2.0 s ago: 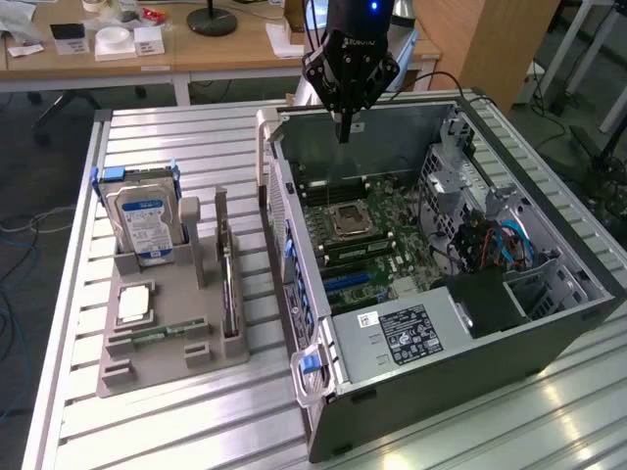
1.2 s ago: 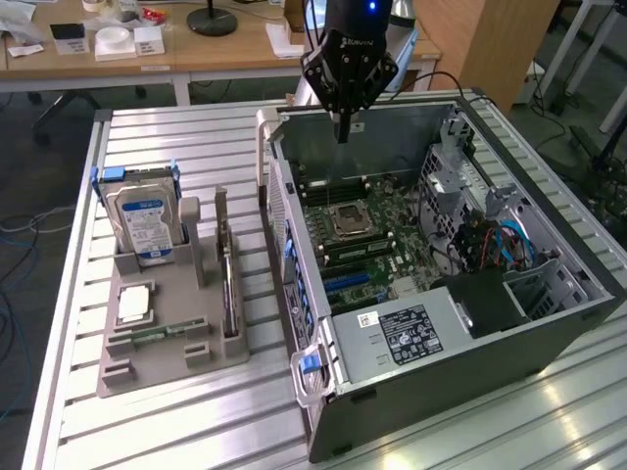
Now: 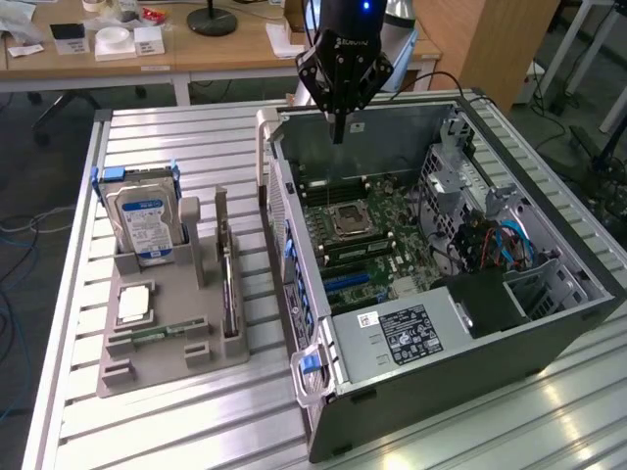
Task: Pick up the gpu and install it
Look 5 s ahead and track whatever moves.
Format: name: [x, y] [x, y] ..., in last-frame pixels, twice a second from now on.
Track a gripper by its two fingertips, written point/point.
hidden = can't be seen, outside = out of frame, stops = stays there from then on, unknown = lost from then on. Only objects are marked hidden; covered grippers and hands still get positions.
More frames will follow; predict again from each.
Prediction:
black two-finger gripper: [335, 143]/[340, 143] [333, 144]/[337, 144] [330, 144]/[334, 144] [325, 144]/[330, 144] [320, 145]/[325, 145] [311, 146]/[316, 146] [302, 147]/[307, 147] [293, 148]/[298, 148] [284, 149]/[289, 149] [276, 150]/[281, 150] [269, 151]/[275, 151]

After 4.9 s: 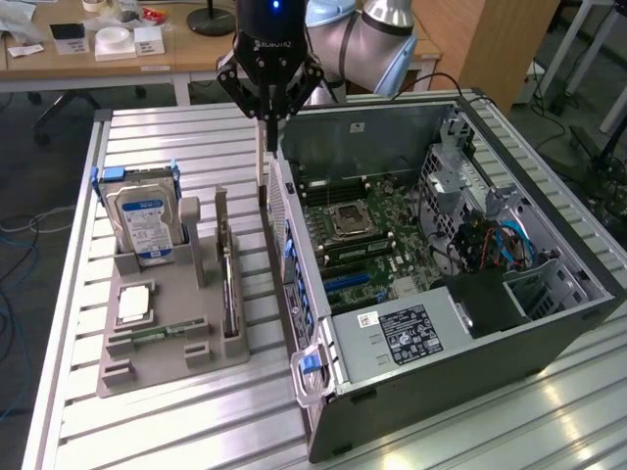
black two-finger gripper: [269, 151]/[275, 151] [266, 152]/[272, 152] [263, 152]/[269, 152] [257, 153]/[263, 153] [249, 154]/[255, 154] [240, 156]/[246, 156] [232, 158]/[238, 158] [226, 160]/[232, 160] [221, 162]/[227, 162] [221, 168]/[227, 168] [221, 174]/[227, 174]

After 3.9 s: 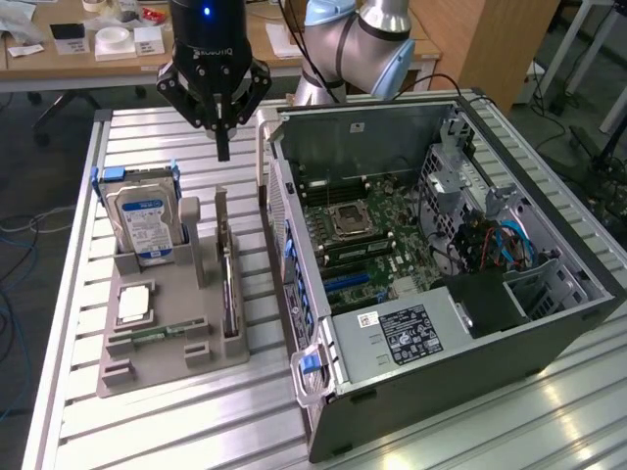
black two-finger gripper: [221, 161]/[227, 161] [221, 167]/[227, 167] [221, 173]/[227, 173] [221, 179]/[227, 179] [221, 186]/[227, 186] [221, 191]/[227, 191] [220, 196]/[227, 196] [220, 202]/[226, 201] [218, 206]/[224, 205] stops

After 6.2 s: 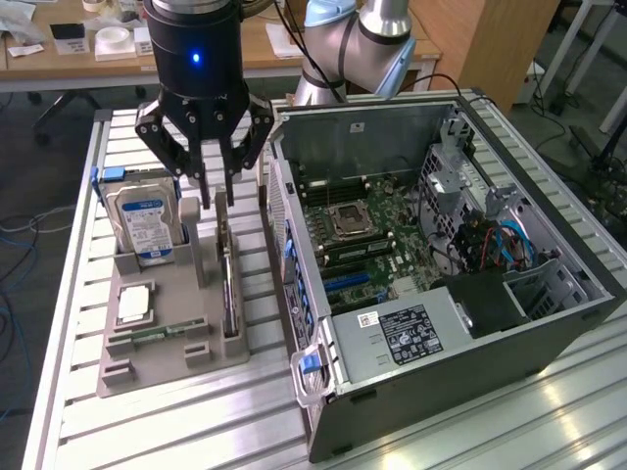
black two-finger gripper: [207, 209]/[231, 206] [206, 212]/[232, 209] [206, 215]/[233, 211] [206, 218]/[233, 214] [206, 221]/[234, 217] [206, 224]/[234, 220] [206, 229]/[235, 225] [207, 234]/[235, 230] [208, 237]/[235, 233] stops

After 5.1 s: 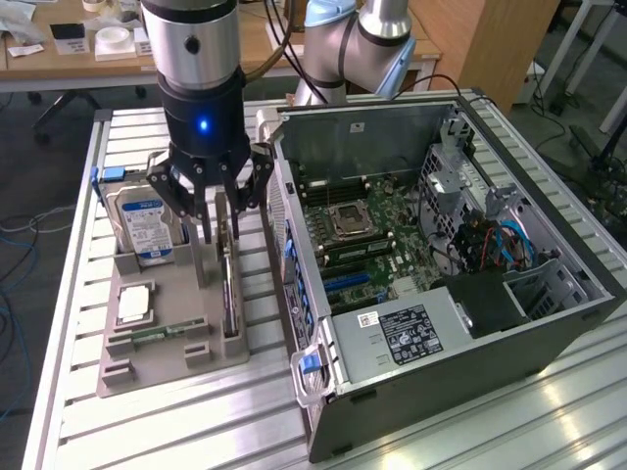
black two-finger gripper: [209, 243]/[236, 239] [209, 249]/[237, 245] [210, 254]/[237, 250] [210, 258]/[237, 254] [210, 262]/[238, 257] [211, 265]/[238, 260] [211, 270]/[239, 266] [212, 272]/[239, 268] [212, 272]/[239, 268] [212, 276]/[239, 272] [213, 281]/[239, 277]

